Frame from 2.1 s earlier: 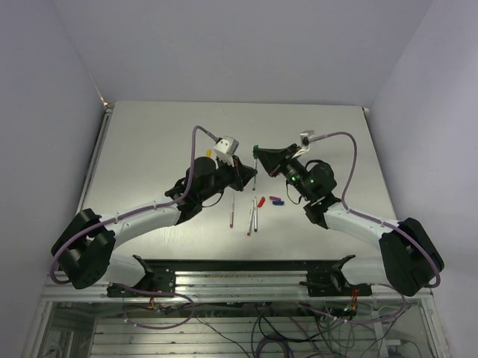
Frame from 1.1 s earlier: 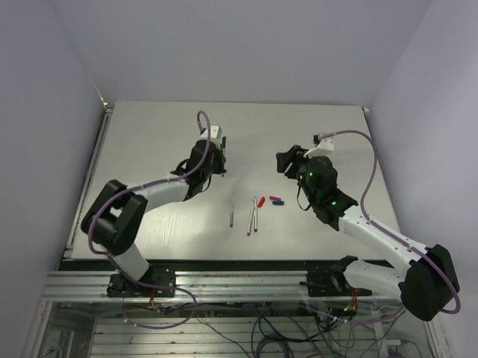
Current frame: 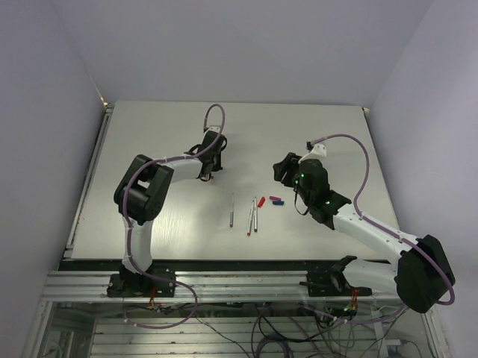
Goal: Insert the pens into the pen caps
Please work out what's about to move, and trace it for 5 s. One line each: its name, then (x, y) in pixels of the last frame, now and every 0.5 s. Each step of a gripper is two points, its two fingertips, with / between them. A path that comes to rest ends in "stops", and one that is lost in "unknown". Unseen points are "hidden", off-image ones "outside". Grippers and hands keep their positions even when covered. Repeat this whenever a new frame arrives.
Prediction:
robot's left gripper: (214, 165)/(215, 165) (211, 162)/(217, 162) (217, 158)/(225, 159) (219, 194)/(233, 199) (224, 207)/(238, 212) (228, 212)/(233, 214) (230, 213)/(230, 213) (230, 213)/(230, 213) (225, 210)/(225, 210) stops
robot's right gripper: (275, 165)/(287, 167) (274, 165)/(286, 167) (279, 169)/(291, 172) (287, 174)/(298, 176) (289, 175)/(299, 178) (288, 175)/(298, 177) (283, 177)/(294, 179) (275, 187)/(285, 186) (273, 196)/(283, 194) stops

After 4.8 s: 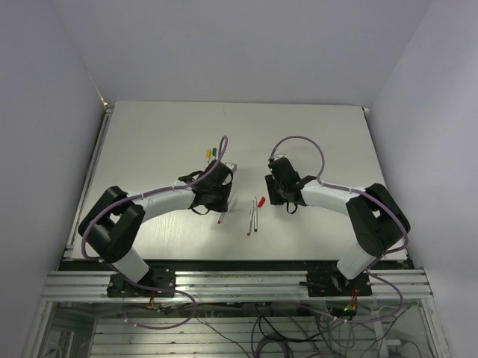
white pen with magenta end: (226, 208) (226, 208) (226, 208) (226, 208) (226, 208) (226, 207) (236, 193) (248, 176) (262, 172) stops
magenta pen cap: hidden hidden hidden hidden hidden (279, 195) (280, 178) (280, 157) (281, 141) stops
robot's left gripper: (226, 210)/(226, 210) (226, 209)/(226, 209) (226, 209)/(226, 209) (226, 209)/(226, 209) (226, 209)/(226, 209) (226, 209)/(226, 209) (231, 200)/(231, 200) (247, 178)/(247, 178) (262, 174)/(262, 174) stops
robot's right gripper: (272, 198)/(282, 195) (274, 195)/(281, 193) (277, 193)/(282, 192) (276, 193)/(280, 193) (274, 195)/(277, 195) (277, 193)/(278, 193) (280, 166)/(282, 166) (282, 148)/(284, 148) (284, 135)/(285, 135) (284, 133)/(285, 133) (280, 135)/(281, 135)

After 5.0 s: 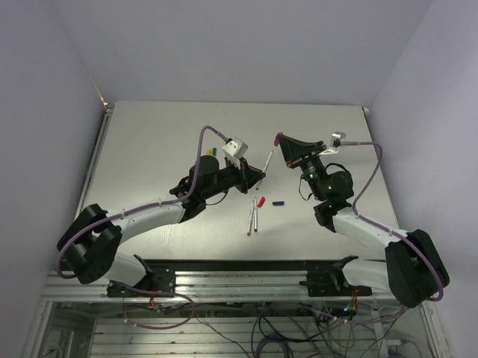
white pen with magenta end: (264, 170) (264, 170) (264, 170) (263, 171) (260, 174) (250, 177) (244, 173) (240, 167) (235, 166) hidden hidden
magenta pen cap: (278, 139) (276, 143) (275, 145) (269, 150) (262, 156) (252, 159) (244, 156) (239, 150) (236, 151) hidden hidden
robot's left gripper: (265, 174)/(265, 174) (265, 174)/(265, 174) (265, 175)/(265, 175) (264, 173)/(264, 173) (261, 175)/(261, 175) (250, 178)/(250, 178) (244, 176)/(244, 176) (239, 166)/(239, 166) (235, 166)/(235, 166) (224, 160)/(224, 160) (218, 164)/(222, 165)
robot's right gripper: (280, 135)/(281, 135) (278, 138)/(279, 138) (277, 140)/(278, 140) (270, 147)/(271, 147) (263, 152)/(263, 152) (251, 157)/(252, 157) (244, 157)/(245, 156) (240, 156)/(249, 153) (269, 148)/(279, 149) (277, 160)/(287, 161) (277, 161)/(286, 162)

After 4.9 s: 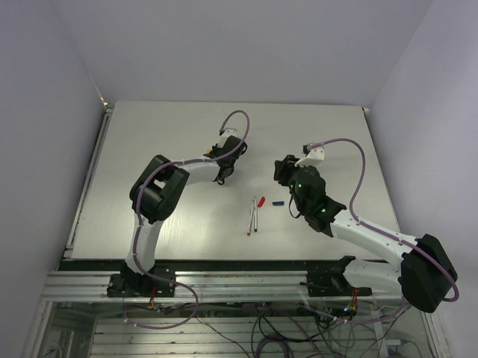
white pen with red end: (251, 219) (251, 219) (251, 219) (251, 219) (251, 219) (251, 219) (251, 218) (246, 215) (237, 208) (234, 194) (232, 188)
robot's left gripper: (219, 164)/(222, 164) (217, 164)/(224, 164) (219, 155)/(226, 155) (235, 193)/(240, 195) (242, 212)/(249, 216) (246, 218)/(253, 222) (246, 219)/(253, 223) (246, 219)/(246, 219) (232, 210)/(232, 210) (233, 196)/(233, 196) (231, 190)/(231, 190)
robot's right gripper: (277, 161)/(286, 162) (276, 161)/(286, 162) (279, 163)/(287, 165) (291, 167)/(303, 172) (292, 173)/(302, 177) (293, 174)/(303, 178) (293, 174)/(302, 178) (291, 178)/(299, 181) (283, 188)/(286, 189) (272, 191)/(276, 192) (269, 197)/(273, 197)

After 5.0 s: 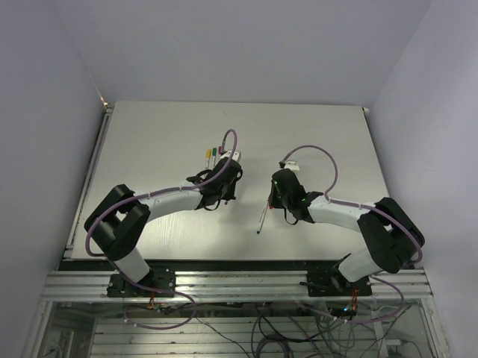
white pen with red end: (232, 188) (232, 187) (232, 186) (234, 184) (250, 169) (257, 168) stops
red pen cap: (270, 203) (270, 203) hidden hidden (277, 149) (273, 139) (269, 141) stops
robot's left gripper: (230, 190)/(230, 190) (229, 188)/(229, 188) (229, 188)/(229, 188) (234, 186)/(234, 186) (250, 171)/(250, 171) (256, 173)/(256, 173) stops
robot's right gripper: (269, 197)/(273, 198) (270, 199)/(275, 199) (272, 199)/(273, 199) (271, 174)/(272, 174) (280, 142)/(281, 142) (276, 133)/(277, 134) (272, 136)/(273, 136) stops

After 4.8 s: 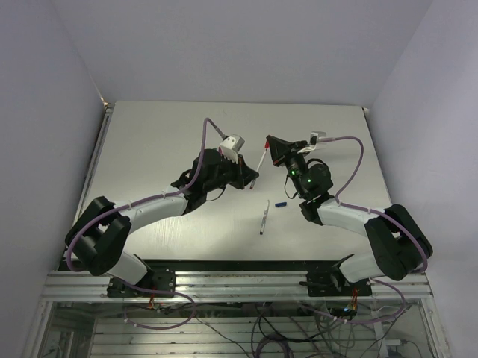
white pen with red end: (258, 169) (257, 168) (256, 169) (255, 171) (252, 173) (249, 165) (244, 172) (238, 160) hidden hidden (226, 160)
red pen cap: (268, 142) (263, 146) (259, 151) (257, 153) (253, 155) (248, 147) (244, 156) (239, 145) hidden hidden hidden
robot's left gripper: (257, 174)/(257, 174) (257, 173)/(257, 173) (256, 171)/(256, 171) (255, 173)/(255, 173) (252, 175)/(252, 175) (249, 173)/(249, 173) (245, 175)/(245, 175) (239, 165)/(239, 165) (226, 161)/(226, 161) (226, 162)/(226, 162) (228, 163)/(229, 163)
robot's right gripper: (270, 137)/(271, 136) (267, 138)/(268, 138) (259, 146)/(260, 145) (257, 149)/(258, 149) (253, 152)/(254, 152) (249, 149)/(251, 149) (251, 134)/(268, 130) (278, 144)/(298, 146) (283, 151)/(303, 155) (283, 153)/(302, 157) (280, 155)/(299, 158)

